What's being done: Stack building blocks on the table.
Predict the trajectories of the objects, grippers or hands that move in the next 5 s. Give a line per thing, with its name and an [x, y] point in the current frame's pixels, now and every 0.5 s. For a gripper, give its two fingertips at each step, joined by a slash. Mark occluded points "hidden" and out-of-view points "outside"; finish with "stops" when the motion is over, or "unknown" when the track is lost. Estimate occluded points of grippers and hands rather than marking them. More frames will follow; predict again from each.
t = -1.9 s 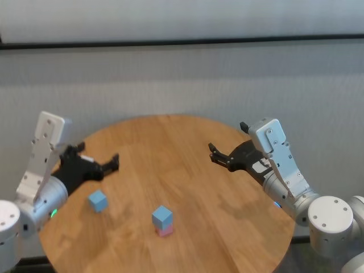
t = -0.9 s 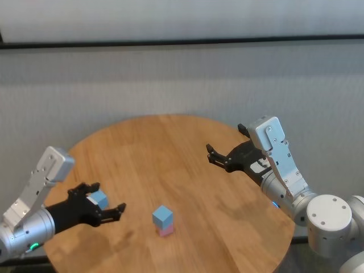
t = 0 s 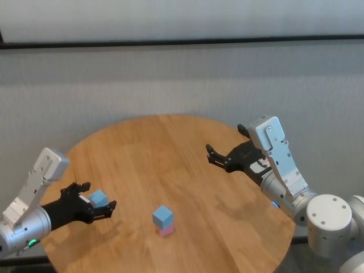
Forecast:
robot's left gripper: [91, 181]/[115, 199] [91, 183]/[114, 201] [90, 186]/[113, 203] [89, 188]/[111, 204] [88, 186]/[110, 202] [88, 182]/[110, 198] [90, 184]/[111, 199] [89, 188]/[110, 204] [88, 190]/[109, 205] [90, 191]/[107, 203] [93, 192]/[103, 200]

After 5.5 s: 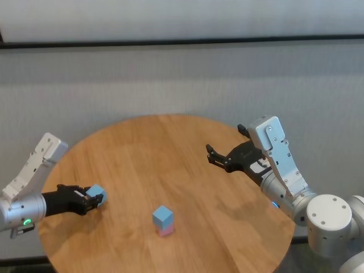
light blue cube: [96, 195] [100, 184] [119, 190] [141, 202] [163, 213] [164, 211] [164, 209] [164, 209] stops
robot's left gripper: [92, 188]/[101, 194] [99, 177]/[108, 184] [130, 181]/[137, 191] [156, 198]/[161, 209] [164, 202]/[168, 213] [163, 198]/[167, 209] stops

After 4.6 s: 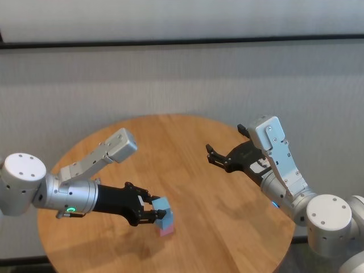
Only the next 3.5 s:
robot's left gripper: [162, 199]/[166, 209] [162, 199]/[166, 210] [161, 199]/[166, 211] [161, 195]/[169, 214] [161, 182]/[172, 207] [151, 141]/[168, 161] [133, 119]/[153, 135] [135, 122]/[156, 138]

